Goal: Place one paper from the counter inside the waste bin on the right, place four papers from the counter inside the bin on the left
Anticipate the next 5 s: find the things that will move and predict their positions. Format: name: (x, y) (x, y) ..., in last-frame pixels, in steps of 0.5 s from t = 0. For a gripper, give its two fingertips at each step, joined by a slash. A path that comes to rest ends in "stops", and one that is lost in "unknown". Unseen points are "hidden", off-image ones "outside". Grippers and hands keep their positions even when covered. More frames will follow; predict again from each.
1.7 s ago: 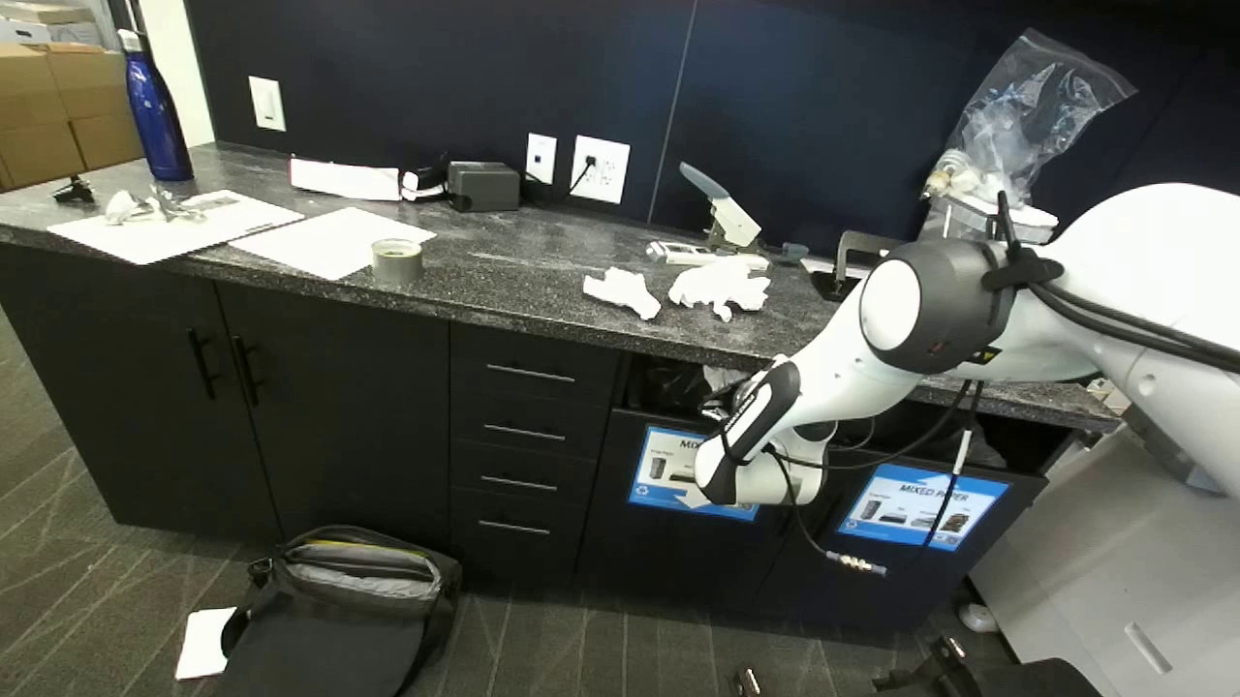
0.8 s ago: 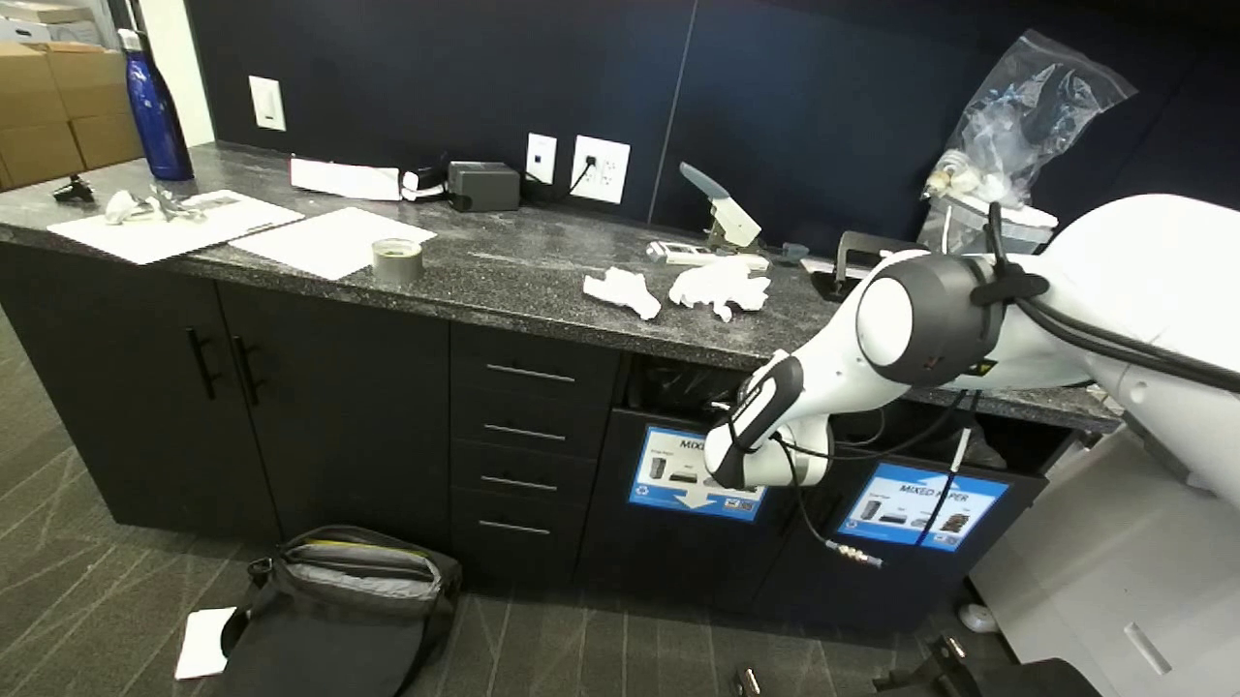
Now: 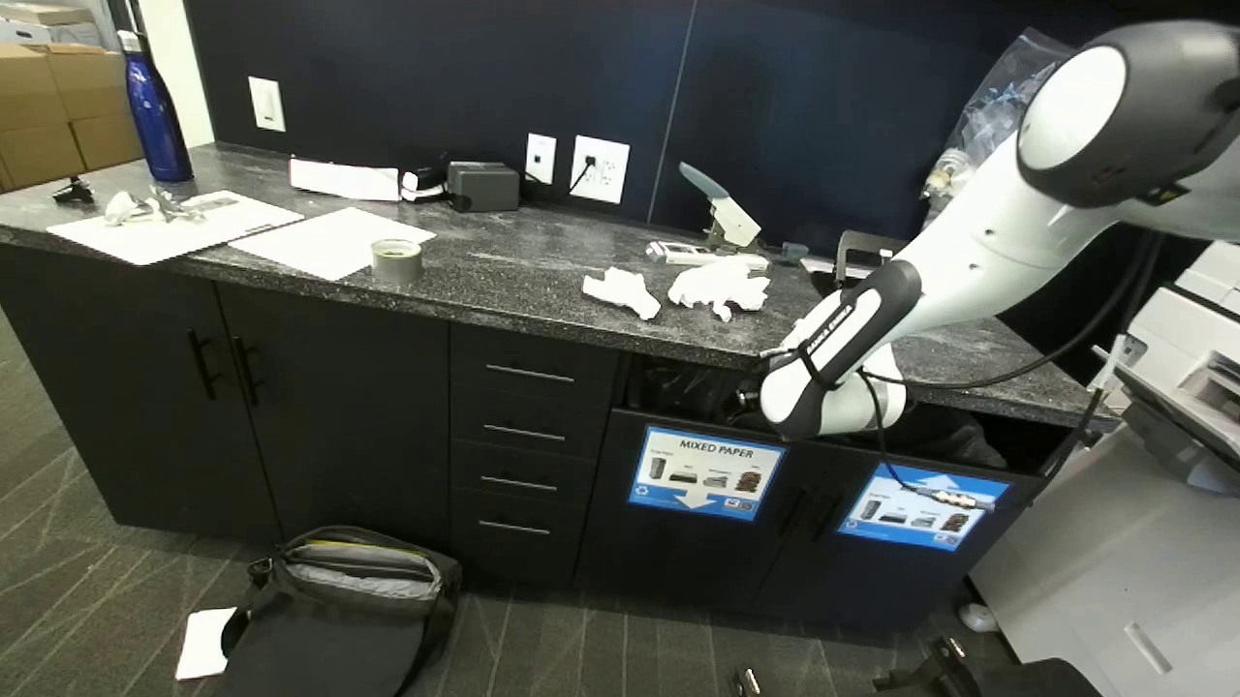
crumpled white paper: (734, 292) (734, 292) (734, 292) (734, 292) (734, 292) (735, 292) (742, 295) (757, 313) (773, 332) (784, 358) (777, 432)
gripper: (766, 411)/(727, 420) (779, 338)/(735, 342) (780, 282)/(735, 283) (777, 276)/(734, 277) (772, 281)/(731, 283) (774, 294)/(735, 297) (764, 301)/(747, 302) (772, 317)/(766, 317) (784, 330)/(779, 331) (795, 350)/(789, 350) (783, 433)/(777, 434)

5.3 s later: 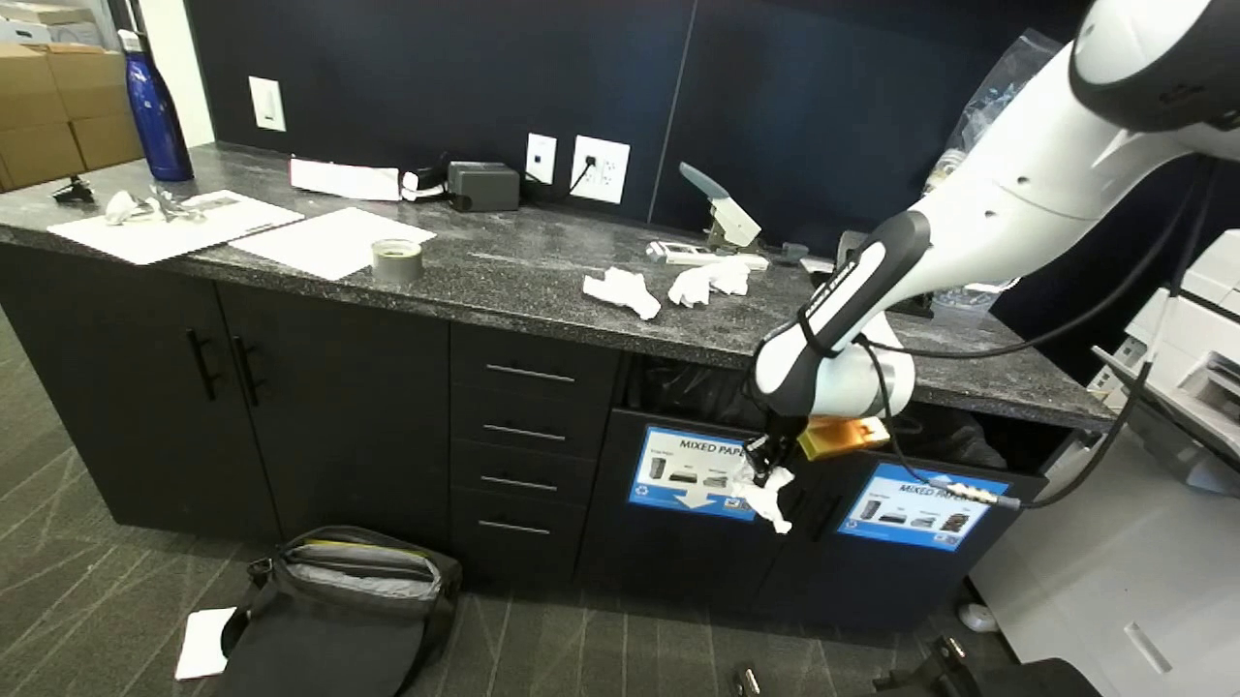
crumpled white paper: (763, 496) (736, 492) (732, 448) (731, 410) (725, 396) (719, 391) hidden hidden hidden hidden hidden
gripper: (765, 482)/(759, 483) (746, 478)/(740, 480) (741, 446)/(734, 448) (743, 399)/(737, 400) (743, 395)/(736, 396) (735, 390)/(729, 391) (738, 383)/(726, 384) (751, 383)/(715, 384) (746, 393)/(704, 397) (743, 408)/(701, 417) (746, 389)/(704, 399)

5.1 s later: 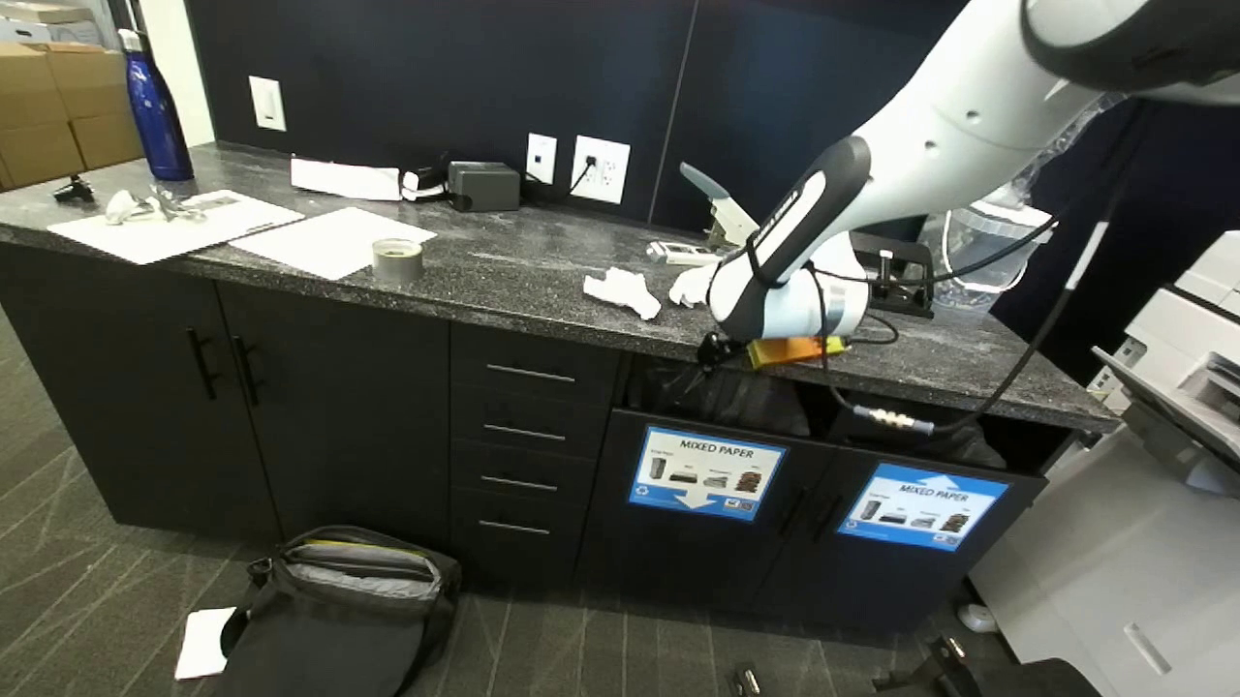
long crumpled white paper: (709, 281) (709, 281) (709, 281) (709, 281) (709, 281) (708, 281) (704, 281) (703, 281) (709, 285) (717, 293) (733, 310)
gripper: (752, 369)/(708, 377) (754, 276)/(705, 273) (745, 293)/(699, 284) (732, 297)/(689, 286) (717, 297)/(675, 284) (709, 307)/(674, 297) (701, 300)/(690, 298) (699, 300)/(696, 299) (708, 304)/(703, 305) (721, 317)/(717, 317) (734, 334)/(730, 335)

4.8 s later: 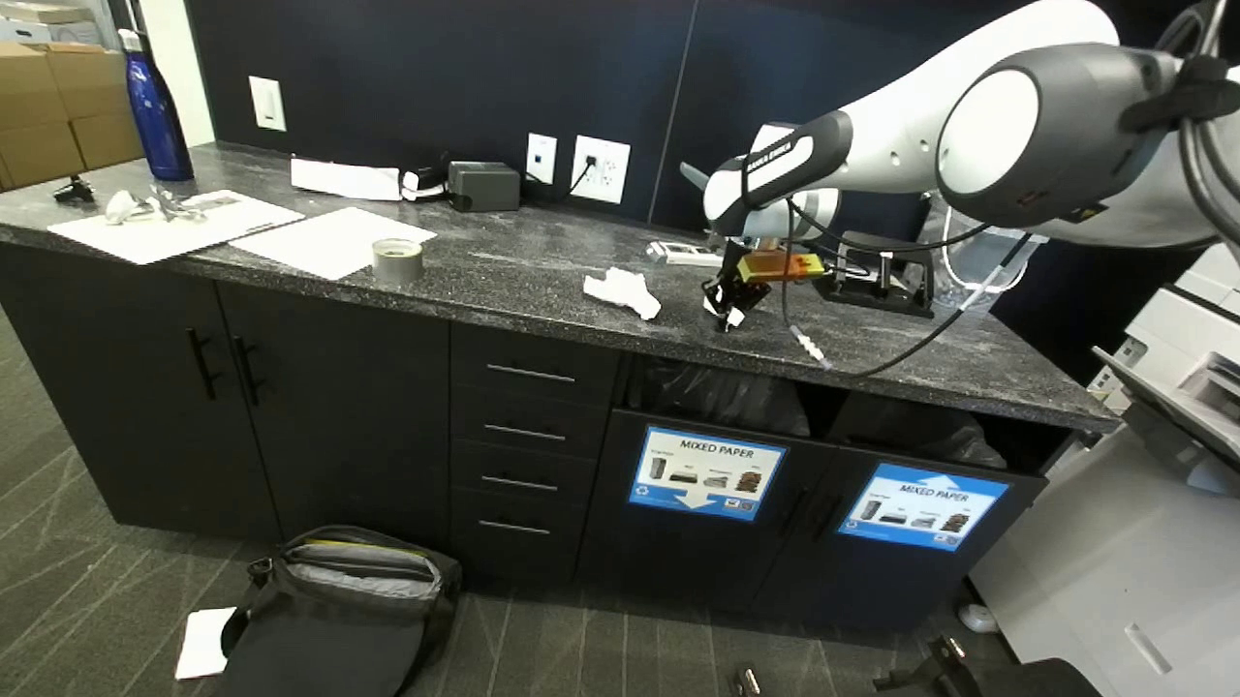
long crumpled white paper: (725, 300) (746, 325) (771, 422) (808, 527) (806, 503) (800, 483) (785, 456) (769, 429) (762, 410) (756, 401) (751, 398)
gripper: (728, 327)/(724, 327) (757, 359)/(753, 360) (805, 473)/(803, 474) (850, 578)/(848, 580) (835, 557)/(832, 559) (833, 525)/(830, 528) (801, 501)/(798, 504) (782, 475)/(779, 477) (765, 446)/(763, 447) (755, 424)/(751, 425) (751, 416)/(747, 416)

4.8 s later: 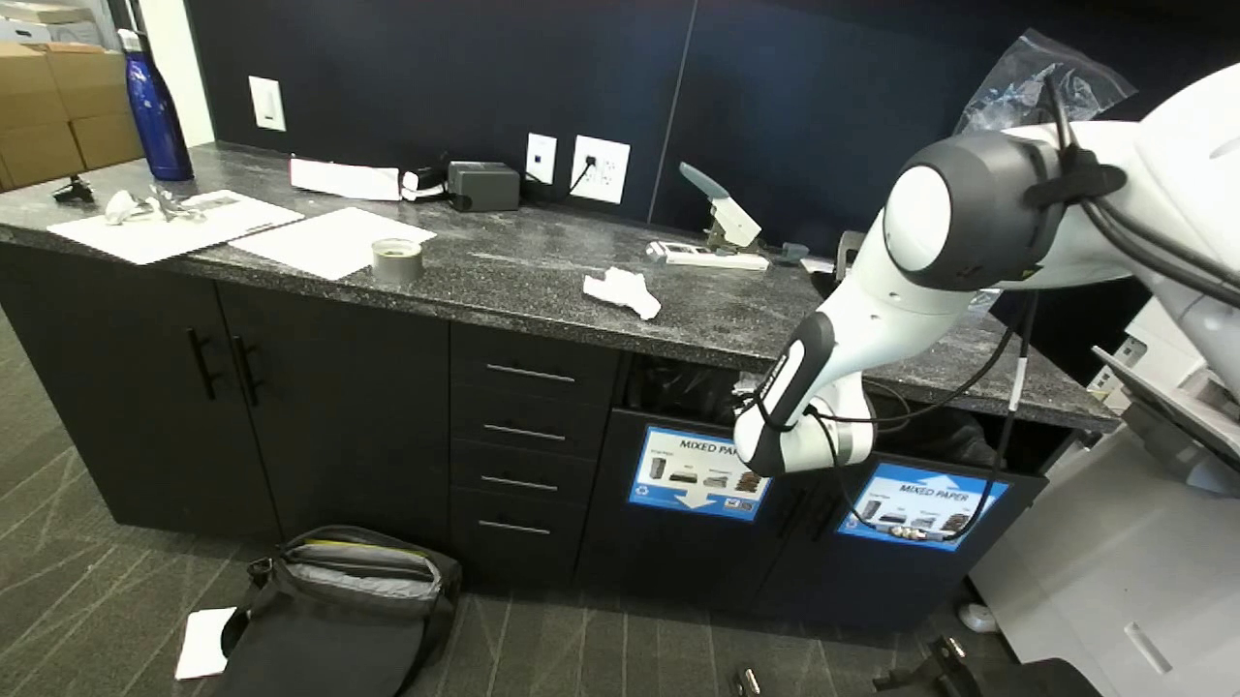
gripper: (752, 420)/(748, 421) (745, 412)/(741, 413) (737, 404)/(733, 405) (747, 400)/(722, 404) (737, 407)/(698, 416) (758, 403)/(716, 411) (754, 354)/(708, 359) (714, 300)/(668, 305) (686, 300)/(645, 306) (669, 301)/(631, 307) (662, 300)/(626, 308)

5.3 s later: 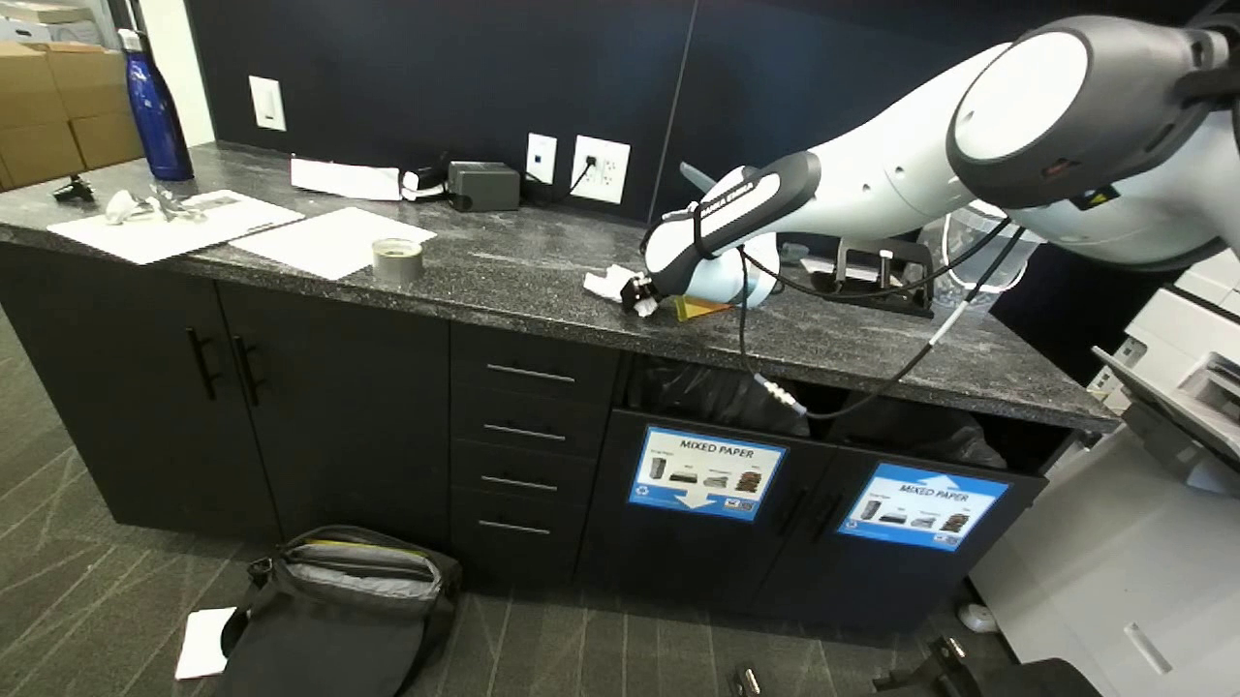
crumpled white paper: (620, 288) (623, 289) (641, 302) (694, 343) (758, 439) (769, 456) (753, 435) (730, 416) (713, 397) (706, 389) (697, 381)
gripper: (651, 301)/(625, 307) (642, 305)/(636, 307) (660, 318)/(656, 320) (713, 347)/(709, 348) (793, 470)/(788, 471) (787, 486)/(782, 487) (772, 462)/(767, 463) (744, 446)/(739, 446) (727, 427)/(723, 427) (718, 417)/(713, 417) (710, 410)/(705, 410)

